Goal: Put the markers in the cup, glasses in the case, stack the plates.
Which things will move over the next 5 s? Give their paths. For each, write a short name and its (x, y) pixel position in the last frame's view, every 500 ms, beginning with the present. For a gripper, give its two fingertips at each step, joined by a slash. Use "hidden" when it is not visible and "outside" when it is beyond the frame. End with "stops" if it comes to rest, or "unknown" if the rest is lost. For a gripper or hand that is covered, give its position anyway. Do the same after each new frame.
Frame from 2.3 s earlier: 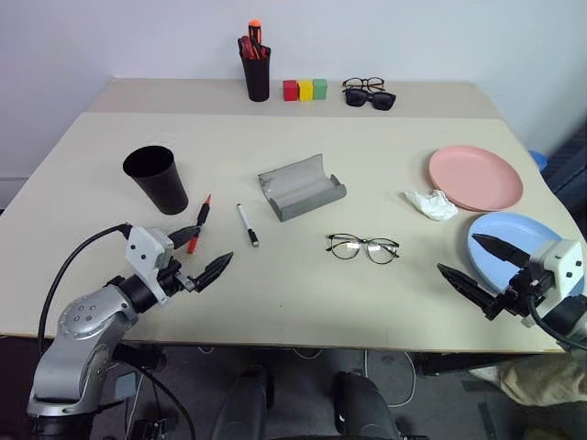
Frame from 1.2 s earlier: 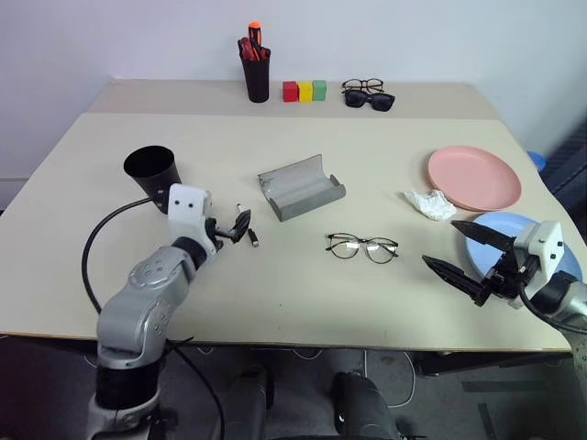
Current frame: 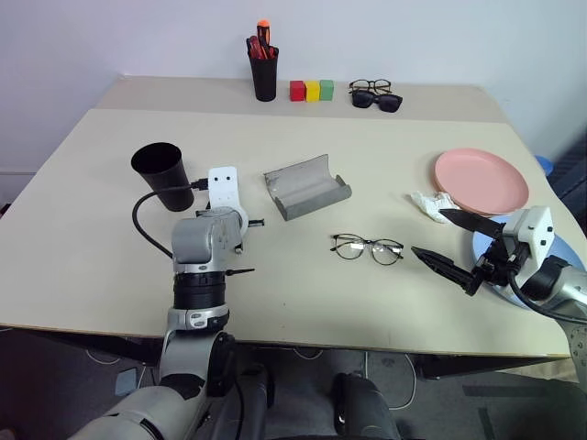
white marker with black cap: (235, 230) (203, 157) (161, 119) hidden (162, 178) (165, 177) hidden hidden hidden hidden hidden
red and black pen: (205, 222) (205, 222) (205, 222) (205, 222) (198, 224) (198, 224) (182, 164) (161, 90) (126, 98) hidden (160, 171)
left gripper: (229, 224)/(238, 224) (198, 146)/(207, 147) (156, 111)/(166, 111) (166, 129)/(205, 135) (180, 192)/(223, 199) (192, 216)/(207, 218) (178, 161)/(188, 162) (158, 92)/(168, 91) (119, 100)/(133, 99) (109, 113)/(140, 113) (204, 150)/(241, 157)
right gripper: (438, 210)/(411, 247) (430, 199)/(403, 235) (424, 196)/(398, 231) (424, 199)/(397, 234) (423, 204)/(396, 238) (424, 207)/(397, 241) (413, 205)/(389, 242) (399, 202)/(378, 244) (382, 195)/(365, 241) (379, 192)/(363, 238) (388, 195)/(369, 239)

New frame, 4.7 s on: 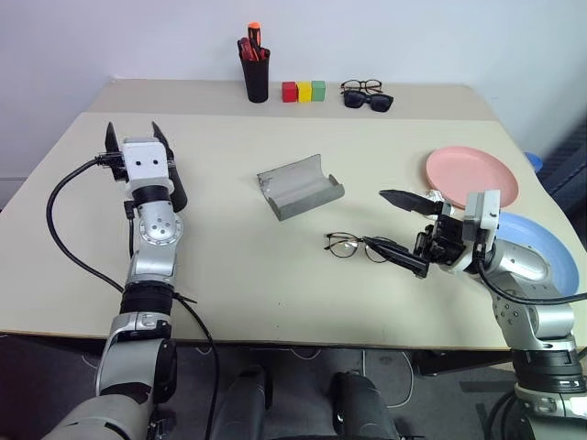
gray glasses case: (300, 188) (300, 188) (295, 186) (290, 208) (269, 253) (315, 237) (309, 231) (320, 221) (301, 231) (312, 242) (310, 240)
thin-framed round eyeglasses: (360, 247) (360, 247) (360, 247) (360, 247) (360, 247) (382, 246) (382, 245) (391, 246) stops
left gripper: (110, 121)/(153, 121) (267, 169)/(299, 181) (298, 197)/(305, 204) (292, 222)/(296, 227) (261, 276)/(264, 281) (312, 259)/(315, 265) (303, 254)/(306, 260) (315, 242)/(317, 247) (293, 253)/(296, 258) (302, 265)/(305, 270) (303, 246)/(305, 270)
right gripper: (379, 192)/(362, 237) (393, 198)/(373, 240) (418, 203)/(392, 242) (423, 201)/(394, 239) (418, 202)/(391, 241) (427, 214)/(398, 250) (474, 262)/(444, 300) (486, 269)/(453, 307) (479, 273)/(449, 312) (476, 267)/(446, 304) (449, 257)/(422, 292)

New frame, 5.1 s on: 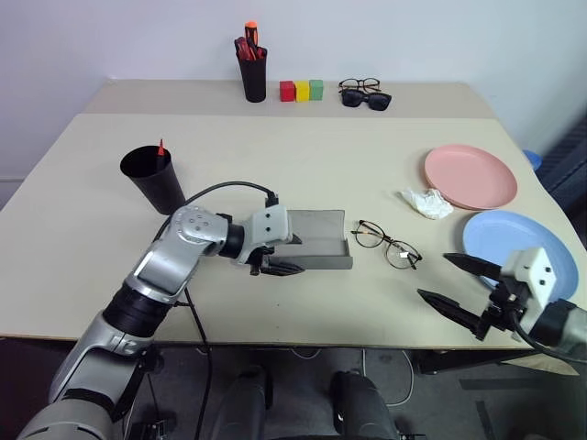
thin-framed round eyeglasses: (387, 245) (387, 245) (382, 243) (380, 243) (379, 242) (377, 241) (343, 230) (306, 222) (306, 238) (305, 249) (309, 248)
left gripper: (303, 242)/(305, 269) (285, 247)/(292, 277) (278, 258)/(286, 287) (278, 258)/(286, 287) (276, 262)/(285, 290) (275, 263)/(284, 291) (260, 259)/(270, 289) (236, 260)/(245, 291) (204, 261)/(206, 293) (230, 202)/(238, 222) (278, 186)/(280, 190)
right gripper: (443, 255)/(417, 290) (401, 235)/(384, 263) (380, 223)/(367, 252) (385, 228)/(373, 253) (380, 230)/(373, 247) (373, 231)/(371, 237) (338, 220)/(337, 227) (300, 213)/(299, 220) (306, 226)/(302, 237) (343, 227)/(331, 254) (405, 250)/(389, 280)

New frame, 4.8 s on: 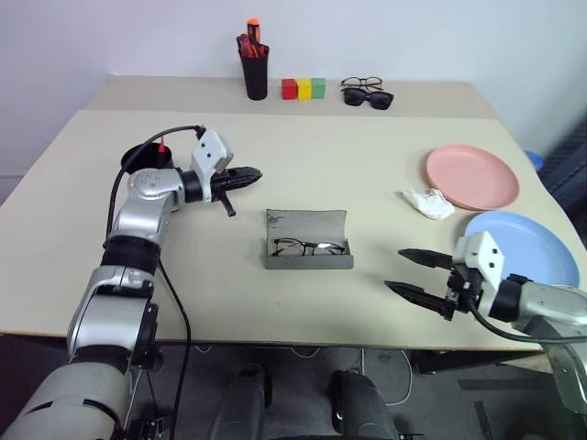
gray glasses case: (308, 240) (311, 243) (319, 250) (322, 253) (319, 258) (313, 271) (310, 280) (309, 282) stops
thin-framed round eyeglasses: (308, 248) (311, 248) (319, 264) (320, 262) (319, 262) hidden hidden hidden hidden hidden hidden
blue plate: (522, 258) (525, 259) (525, 259) (525, 259) (522, 257) (522, 257) (522, 257) (518, 254) (525, 250) (520, 202) (482, 168)
pink plate: (472, 178) (476, 178) (476, 178) (476, 178) (476, 178) (472, 177) (471, 177) (470, 175) (469, 173) (465, 172) (462, 171)
left gripper: (260, 171)/(262, 175) (304, 208)/(305, 213) (307, 258)/(307, 263) (316, 209)/(317, 214) (323, 213)/(325, 218) (311, 241)/(310, 246) (327, 235)/(326, 252) (342, 223)/(344, 255) (348, 216)/(354, 256) (354, 210)/(367, 249) (357, 203)/(379, 240)
right gripper: (397, 251)/(383, 281) (417, 248)/(397, 279) (435, 245)/(411, 268) (438, 238)/(413, 258) (438, 243)/(412, 265) (450, 260)/(425, 284) (473, 262)/(446, 278) (477, 258)/(458, 265) (481, 249)/(472, 252) (478, 207)/(471, 211) (446, 176)/(439, 182)

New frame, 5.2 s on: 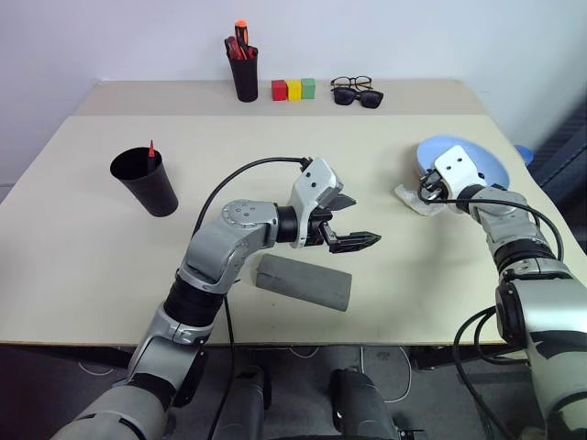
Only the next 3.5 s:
crumpled white tissue: (422, 201) (422, 201) (424, 200) (429, 186) (440, 150) (433, 166) (437, 169) (437, 169)
left gripper: (357, 202)/(382, 236) (348, 203)/(374, 235) (338, 198)/(364, 228) (337, 197)/(363, 228) (334, 192)/(362, 222) (308, 185)/(338, 213) (254, 198)/(287, 224) (211, 226)/(244, 251)
right gripper: (431, 172)/(424, 178) (427, 157)/(399, 175) (434, 192)/(406, 207) (429, 189)/(423, 193) (445, 150)/(436, 156) (460, 157)/(445, 176) (451, 207)/(430, 224) (469, 230)/(447, 248)

